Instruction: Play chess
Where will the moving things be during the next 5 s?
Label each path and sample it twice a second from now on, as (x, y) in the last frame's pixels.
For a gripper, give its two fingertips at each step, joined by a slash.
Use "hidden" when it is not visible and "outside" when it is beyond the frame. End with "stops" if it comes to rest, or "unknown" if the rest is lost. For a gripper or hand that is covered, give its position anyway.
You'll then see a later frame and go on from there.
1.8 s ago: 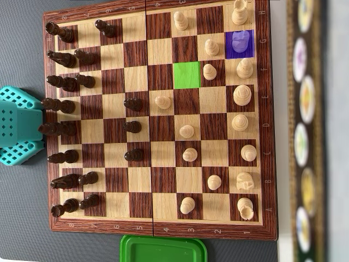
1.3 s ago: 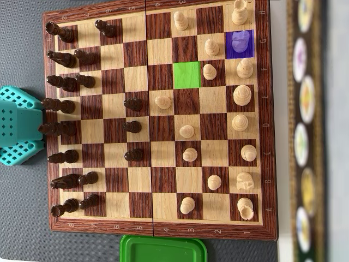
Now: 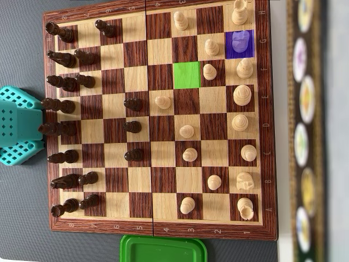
teal robot gripper: outside outside outside outside outside (52, 48)/(58, 57) (73, 44)/(78, 59) (97, 38)/(103, 60) (136, 25)/(145, 53) (169, 22)/(178, 49) (202, 18)/(211, 46)

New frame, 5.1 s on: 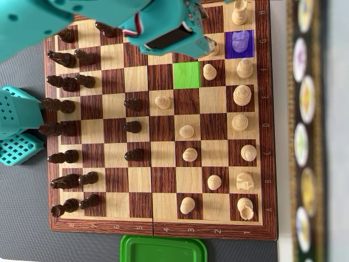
white knight: (240, 41) (240, 41) (240, 41) (240, 41) (240, 41) (240, 41) (241, 40) (242, 39) (236, 32) (228, 26) (217, 30)
teal robot gripper: (209, 17)/(218, 45) (222, 22)/(230, 47) (233, 26)/(241, 50) (240, 32)/(247, 55) (243, 33)/(249, 56) (243, 33)/(249, 56) (244, 32)/(248, 47) (244, 32)/(248, 44) (238, 25)/(242, 37) (229, 19)/(234, 31) (219, 22)/(224, 35)

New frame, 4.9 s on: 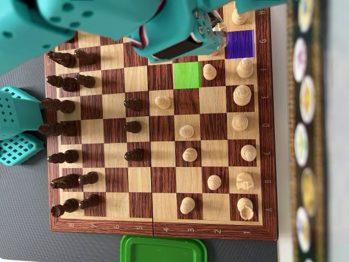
white knight: (218, 29) (215, 34) (210, 55) (204, 75) (202, 91) (202, 93) (202, 93) (189, 81) (176, 70) (167, 62) (173, 65)
teal robot gripper: (220, 21)/(225, 34) (216, 26)/(221, 39) (213, 46)/(216, 59) (209, 67)/(211, 80) (207, 83)/(208, 96) (208, 85)/(209, 98) (208, 85)/(208, 98) (194, 74)/(196, 87) (180, 63)/(184, 76) (171, 55)/(175, 68) (175, 58)/(179, 71)

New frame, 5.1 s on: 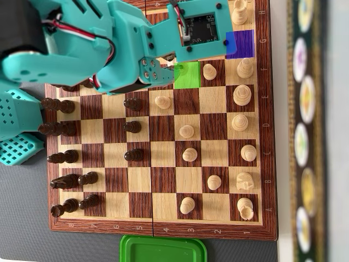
teal robot gripper: (176, 59)/(180, 72) (180, 61)/(183, 77) (180, 59)/(183, 81) (179, 57)/(184, 81) (172, 49)/(177, 76) (142, 65)/(146, 85) (108, 84)/(109, 94) (69, 95)/(69, 100) outside outside outside

